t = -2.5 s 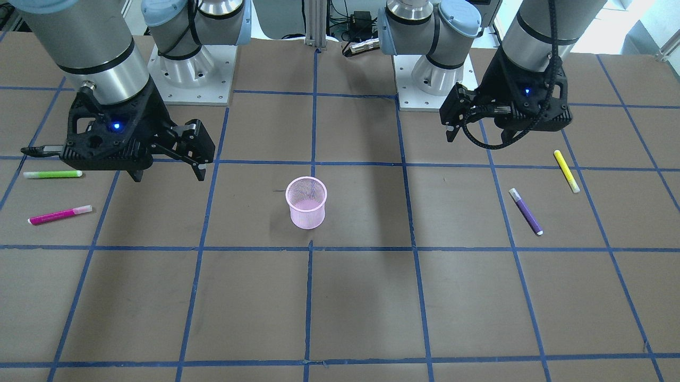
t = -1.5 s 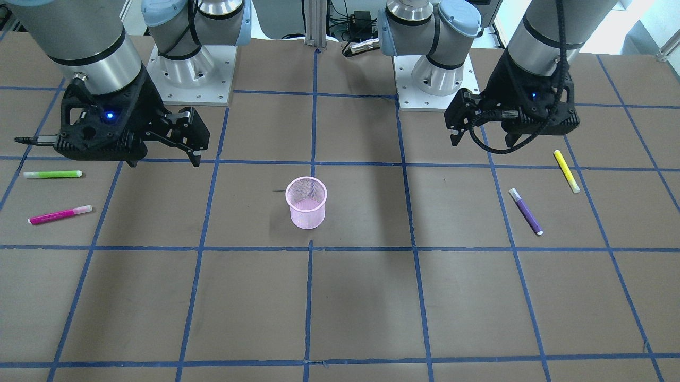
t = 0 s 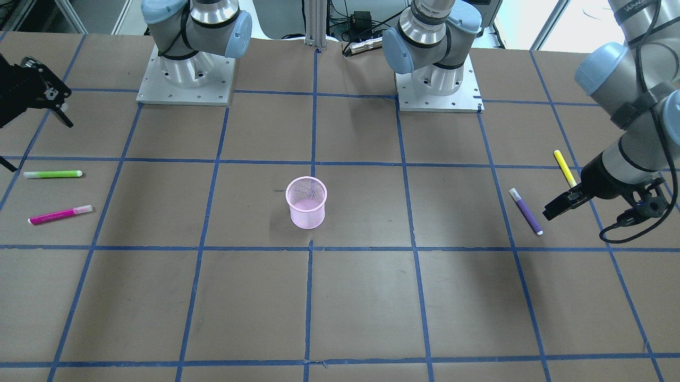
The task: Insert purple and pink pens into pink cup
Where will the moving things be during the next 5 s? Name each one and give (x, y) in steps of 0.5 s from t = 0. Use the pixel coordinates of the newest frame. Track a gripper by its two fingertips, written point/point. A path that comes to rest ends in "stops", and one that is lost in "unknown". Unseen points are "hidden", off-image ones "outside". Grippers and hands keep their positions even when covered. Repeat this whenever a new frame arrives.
pink pen: (61, 215) (61, 215) (61, 215) (61, 215) (61, 215) (61, 215) (61, 215) (58, 213) (53, 210) (49, 206) (108, 193)
purple pen: (526, 211) (526, 211) (526, 211) (526, 211) (525, 212) (530, 214) (548, 219) (556, 223) (560, 225) stops
robot's left gripper: (577, 201)/(546, 216) (563, 209)/(536, 225) (555, 217)/(529, 233) (548, 220)/(524, 234) (539, 224)/(527, 232) (538, 228)/(533, 231) (558, 234)/(553, 237) (575, 248)/(569, 251) (578, 249)/(571, 252) (581, 247)/(574, 250) (576, 250)/(569, 252)
robot's right gripper: (66, 126)/(13, 166) (5, 130)/outside outside outside (28, 189)/(26, 222) (42, 195)/(38, 224) (43, 200)/(39, 223) (44, 207)/(42, 218) (41, 210)/(40, 216) (29, 205)/(28, 211) (48, 186)/(45, 193)

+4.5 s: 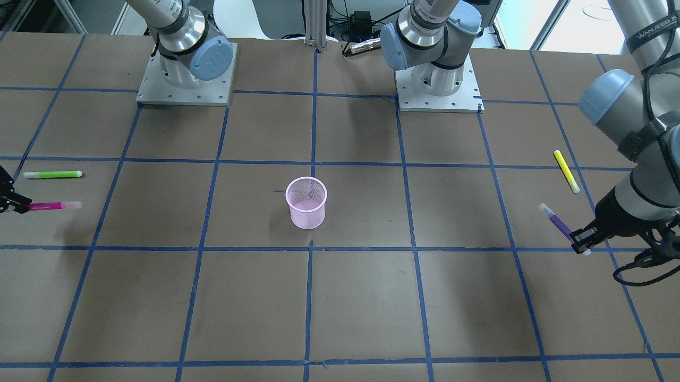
pink pen: (49, 206) (111, 193) (174, 179) (222, 176) (258, 182) (292, 188) (297, 192) (301, 196) stops
purple pen: (564, 228) (561, 230) (557, 232) (555, 234) (553, 236) (549, 238) (499, 237) (449, 237) (390, 228) (327, 206) (321, 202)
robot's left gripper: (581, 247)/(575, 250) (575, 250)/(568, 253) (572, 252)/(564, 255) (571, 254)/(563, 256) (568, 257)/(560, 259) (567, 257)/(559, 260) (564, 259)/(556, 262) (499, 263)/(491, 265) (387, 247)/(379, 250) (331, 220)/(323, 222) (324, 211)/(316, 213)
robot's right gripper: (29, 204)/(27, 210) (50, 185)/(48, 192) (134, 165)/(131, 172) (218, 162)/(216, 169) (260, 168)/(259, 174) (279, 175)/(278, 182) (273, 172)/(270, 197) (224, 164)/(206, 201) (188, 141)/(147, 175) (197, 139)/(137, 154) (200, 129)/(141, 126)

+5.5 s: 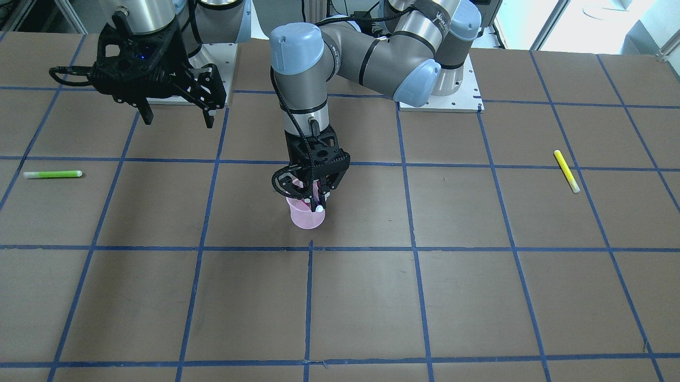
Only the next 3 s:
robot's left gripper: (320, 207)/(313, 210) (321, 209)/(313, 211) (333, 202)/(297, 213) (358, 208)/(316, 221) (428, 204)/(384, 215) (481, 179)/(434, 182) (500, 156)/(452, 156)

